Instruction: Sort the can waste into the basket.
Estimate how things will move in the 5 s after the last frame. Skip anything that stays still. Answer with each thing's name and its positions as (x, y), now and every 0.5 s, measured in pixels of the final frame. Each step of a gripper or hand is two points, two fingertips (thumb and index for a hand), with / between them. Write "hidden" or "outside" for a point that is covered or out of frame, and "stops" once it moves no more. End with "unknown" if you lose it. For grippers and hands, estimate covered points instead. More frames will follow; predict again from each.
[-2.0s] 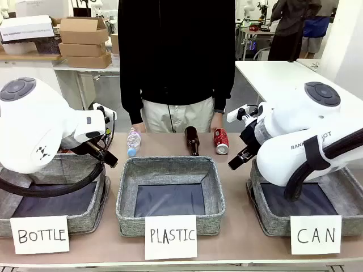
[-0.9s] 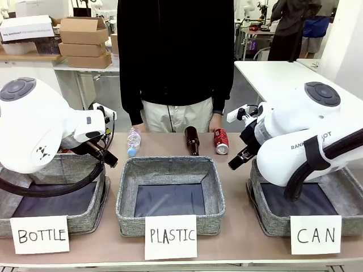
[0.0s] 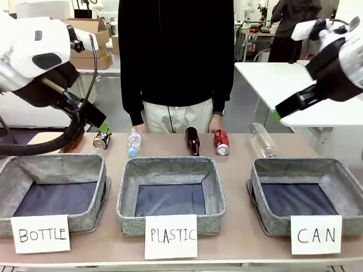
large clear plastic bottle: (263, 141) (263, 141) (263, 141) (264, 142) (211, 63) (176, 24) (163, 112) (167, 197) stops
hand on the left: (145, 135)/(141, 141) (145, 135)/(140, 141) (144, 135)/(140, 141) (144, 135)/(140, 141) (143, 135)/(139, 141) (142, 135)/(137, 140) (140, 133)/(135, 139) (135, 131)/(130, 136) (135, 132)/(130, 138) (133, 134)/(128, 140) (132, 135)/(128, 140)
hand on the right: (210, 133)/(213, 138) (209, 132)/(213, 137) (230, 118)/(243, 118) (246, 131)/(269, 130) (199, 67)/(224, 55) (171, 34)/(192, 24) (170, 113)/(185, 130) (175, 162)/(175, 181) (184, 118)/(189, 128) (199, 128)/(203, 133) (199, 130)/(203, 135)
robot's left gripper: (104, 126)/(77, 112) (103, 108)/(80, 106) (34, 59)/(39, 89) (47, 78)/(51, 108) (29, 67)/(36, 99) (48, 72)/(45, 99) (75, 91)/(56, 103) (83, 97)/(63, 108) (102, 121)/(81, 126) (114, 140)/(93, 144) (111, 145)/(101, 147)
robot's right gripper: (302, 104)/(273, 115) (289, 120)/(266, 115) (319, 116)/(321, 84) (338, 103)/(352, 65) (334, 107)/(345, 69) stops

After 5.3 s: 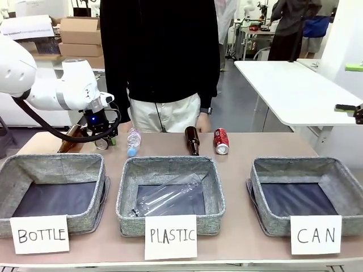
black and yellow can: (103, 138) (104, 139) (100, 128) (65, 112) (34, 108) (106, 105) (213, 116) (288, 162) (290, 164) (301, 178) (312, 193)
small water bottle with blue cap: (133, 142) (133, 142) (133, 142) (136, 142) (157, 80) hidden hidden (166, 18) stops
hand on the left: (132, 134)/(127, 140) (140, 134)/(134, 139) (142, 128)/(137, 131) (145, 134)/(134, 136) (157, 80)/(155, 87) outside outside (160, 19)/(172, 32) stops
hand on the right: (197, 130)/(201, 135) (203, 131)/(206, 137) stops
robot's left gripper: (114, 143)/(99, 145) (110, 144)/(101, 145) (109, 142)/(101, 143) (84, 110)/(74, 114) (39, 120)/(28, 125) (87, 117)/(77, 120) (253, 116)/(244, 112) (292, 176)/(285, 168) (294, 181)/(284, 171) (299, 183)/(282, 167) (299, 182)/(281, 166)
robot's right gripper: (336, 107)/(346, 69) (336, 107)/(346, 69) (336, 107)/(346, 69) (336, 107)/(347, 69) (336, 107)/(347, 69) outside outside outside stops

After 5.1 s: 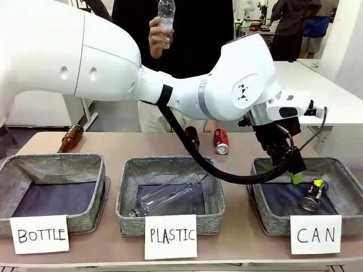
small water bottle with blue cap: (166, 18) hidden (164, 27) (144, 155) (139, 192) stops
amber glass bottle: (70, 139) (70, 139) (70, 139) (70, 139) (70, 139) (70, 139) (70, 139) (70, 139) (70, 139) (118, 110) (152, 32)
hand on the left: (160, 18)/(171, 31) outside (157, 30)/(169, 43) (156, 141)/(146, 151) (146, 121)/(136, 128) (139, 123)/(133, 129) (135, 134)/(131, 139) (135, 131)/(131, 136) (93, 139)/(75, 138) (127, 112)/(111, 114) (149, 23)/(153, 36)
hand on the right: (205, 132)/(209, 137) (205, 132)/(209, 137) (206, 132)/(209, 137) (207, 130)/(210, 135) (204, 129)/(208, 134) (199, 129)/(202, 134) (195, 130)/(199, 134) (196, 130)/(200, 135) (199, 130)/(203, 135) stops
robot's left gripper: (298, 181)/(281, 165) (260, 120)/(239, 114) (100, 72)/(80, 86) outside stops
robot's right gripper: outside outside outside (304, 97)/(309, 52) (311, 95)/(318, 49) (311, 95)/(318, 50) (288, 109)/(280, 71) (254, 133)/(230, 120) (255, 133)/(231, 121) (249, 132)/(227, 129) (230, 142)/(210, 138)

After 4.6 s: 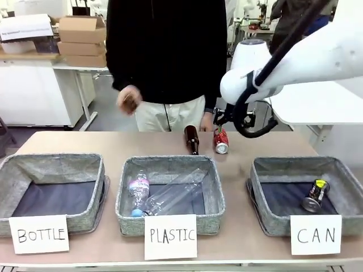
amber glass bottle: (129, 103) (158, 15) (87, 95) (53, 198) (56, 197) stops
red soda can: (221, 141) (221, 141) (221, 141) (221, 141) (223, 140) (246, 142) (301, 153) (300, 162) (289, 174) (278, 199) (278, 199)
dark brown glass bottle: (192, 141) (192, 141) (192, 141) (192, 141) (192, 141) (192, 141) (192, 141) (192, 141) (192, 141) (186, 113) (170, 44)
hand on the left: (138, 104)/(123, 108) (151, 3)/(161, 18) (96, 95)/(75, 87) (63, 198)/(35, 199) (95, 156)/(74, 160) (138, 114)/(136, 119) (137, 135)/(132, 141) (138, 135)/(134, 140) (141, 134)/(137, 139) (144, 132)/(140, 138) (144, 131)/(140, 136)
hand on the right: (201, 130)/(205, 134) (202, 130)/(205, 135) (202, 131)/(206, 135) (203, 128)/(206, 133) (200, 128)/(204, 133) (199, 130)/(202, 135) (199, 130)/(203, 134) (199, 131)/(203, 135) (193, 131)/(202, 138) (180, 102)/(192, 115) (170, 30)/(170, 46)
robot's right gripper: (243, 134)/(222, 132) (230, 144)/(210, 140) (227, 147)/(215, 144) (226, 147)/(215, 144) (226, 147)/(216, 145) (239, 131)/(228, 129) (302, 161)/(288, 158) (300, 170)/(287, 166) (302, 167)/(283, 160) (307, 165)/(282, 155) (298, 158)/(275, 144)

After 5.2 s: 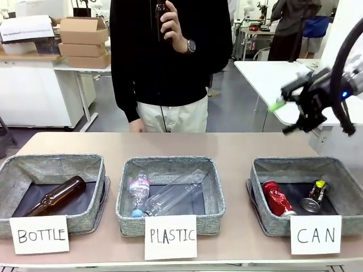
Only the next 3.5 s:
dark brown glass bottle: (163, 16) (160, 18) (117, 27) (68, 188) (75, 198) stops
hand on the left: (143, 130)/(140, 135) (157, 24)/(162, 35) (128, 26)/(117, 40) (77, 185)/(57, 188) (82, 184)/(68, 186) (128, 108)/(122, 112) (137, 133)/(133, 138) (134, 135)/(129, 140)
hand on the right: (167, 2)/(161, 19) (164, 6)/(158, 23) (186, 110)/(189, 120) (205, 126)/(207, 131) (202, 126)/(205, 131) (199, 130)/(202, 134) stops
robot's right gripper: (286, 137)/(271, 115) (284, 111)/(282, 80) (283, 118)/(278, 89) stops

